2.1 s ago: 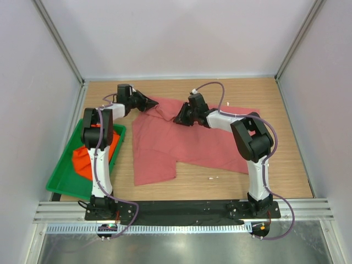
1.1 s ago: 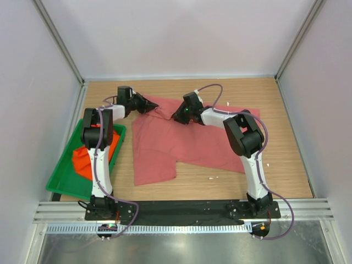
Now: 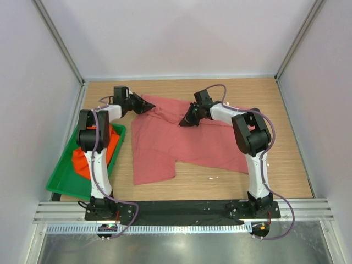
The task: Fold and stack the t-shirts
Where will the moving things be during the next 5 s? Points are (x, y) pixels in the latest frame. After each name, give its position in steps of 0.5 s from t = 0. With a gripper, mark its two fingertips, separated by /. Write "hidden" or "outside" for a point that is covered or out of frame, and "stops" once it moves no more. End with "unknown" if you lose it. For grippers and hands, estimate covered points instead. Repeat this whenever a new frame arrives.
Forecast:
robot's left gripper: (155, 106)/(155, 106) (155, 106)/(155, 106) (155, 103)/(155, 103) (156, 102)/(157, 98) (155, 105)/(157, 97) (150, 106)/(152, 104) (154, 112)/(155, 112) stops
robot's right gripper: (180, 125)/(180, 125) (179, 120)/(179, 120) (182, 110)/(182, 111) (182, 110)/(183, 111) (189, 107)/(191, 111) (179, 113)/(183, 113) (183, 118)/(184, 118) (182, 114)/(182, 114) (184, 119)/(184, 119) (181, 113)/(181, 113) (189, 110)/(190, 110)

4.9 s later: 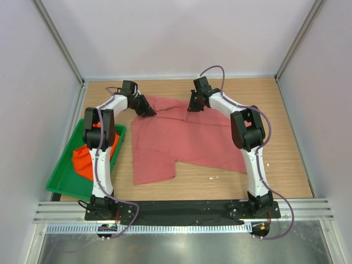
robot's left gripper: (155, 115)/(156, 113) (156, 106)/(160, 102) (162, 100)/(165, 95) (161, 97)/(164, 91) (152, 100)/(158, 96) (149, 110)/(155, 107) (148, 108)/(155, 104) (151, 111)/(155, 108) (152, 109)/(152, 109) (150, 113)/(150, 113) (148, 111)/(152, 108)
robot's right gripper: (188, 110)/(189, 111) (187, 111)/(190, 111) (183, 111)/(185, 112) (186, 111)/(188, 111) (186, 113)/(193, 115) stops

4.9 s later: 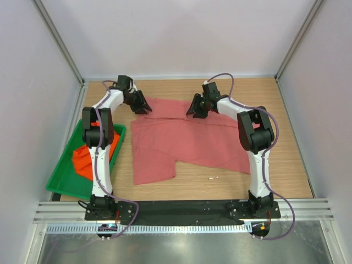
robot's left gripper: (148, 113)/(152, 110) (149, 111)/(152, 108) (150, 110)/(151, 110) (148, 111)/(149, 110) (145, 106)/(149, 103) (156, 104)/(157, 103) (157, 100)/(160, 96) (158, 103)/(158, 102) (155, 111)/(155, 111) (150, 115)/(152, 113) (151, 112)/(157, 108)
robot's right gripper: (188, 114)/(194, 117) (188, 114)/(194, 117) (188, 114)/(194, 117) (188, 114)/(194, 116) (190, 112)/(197, 114) (193, 109)/(196, 110) (194, 103)/(198, 104) (174, 99)/(174, 100) (168, 113)/(168, 113) (170, 114)/(171, 114) (199, 101)/(209, 105)

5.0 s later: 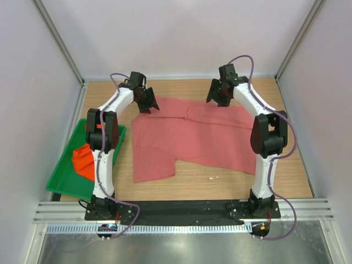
pink t-shirt: (191, 137) (191, 136) (192, 133) (195, 125) stops
robot's left gripper: (151, 112)/(158, 109) (149, 111)/(157, 107) (150, 109)/(157, 104) (152, 105)/(160, 100) (141, 108)/(152, 105) (134, 155)/(143, 152) (141, 160)/(148, 158) (144, 160)/(145, 159) (147, 158)/(147, 158) stops
robot's right gripper: (206, 102)/(217, 106) (234, 120)/(246, 123) (236, 114)/(248, 117) (234, 99)/(246, 101) (246, 100)/(263, 107) (241, 132)/(253, 138) (241, 135)/(252, 141) (242, 136)/(254, 143) (254, 150)/(260, 156) (256, 153)/(261, 159) (256, 151)/(261, 157)

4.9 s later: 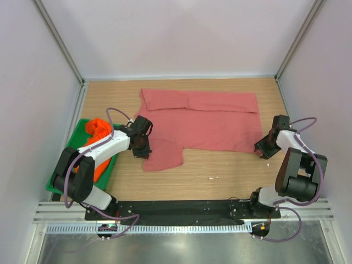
pink t-shirt: (195, 125) (195, 124) (197, 124) (198, 116) (198, 113) stops
robot's left gripper: (147, 157)/(147, 157) (147, 155)/(147, 155) (147, 151)/(147, 151) (151, 117)/(151, 117) (149, 106)/(149, 106) (146, 104)/(146, 104) (147, 103)/(147, 103) (148, 102)/(148, 102) (150, 100)/(150, 100) stops
robot's right gripper: (256, 151)/(261, 157) (259, 153)/(260, 154) (260, 157)/(260, 157) (264, 134)/(264, 134) (260, 123)/(260, 123) (257, 119)/(257, 119) (256, 114)/(256, 114) (255, 115)/(255, 115) (256, 115)/(256, 115) stops

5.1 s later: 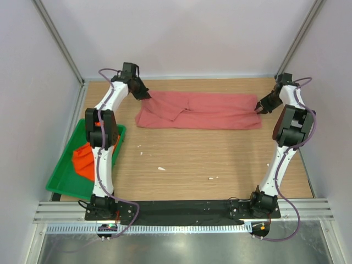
robot's left gripper: (150, 97)/(150, 97) (142, 95)/(148, 92) (157, 123)/(158, 122) (158, 125)/(159, 125) (158, 126)/(159, 125) (158, 125)/(158, 125) (158, 126)/(158, 125) (158, 127)/(158, 126) (158, 128)/(159, 127) (156, 126)/(156, 126) (155, 126)/(155, 126)
robot's right gripper: (256, 110)/(258, 113) (262, 113)/(271, 120) (255, 123)/(262, 128) (255, 118)/(263, 123) (264, 122)/(268, 127) (263, 125)/(263, 125) (262, 119)/(262, 119) (259, 120)/(259, 120) (257, 124)/(257, 124) (253, 128)/(253, 128) (265, 128)/(266, 130)

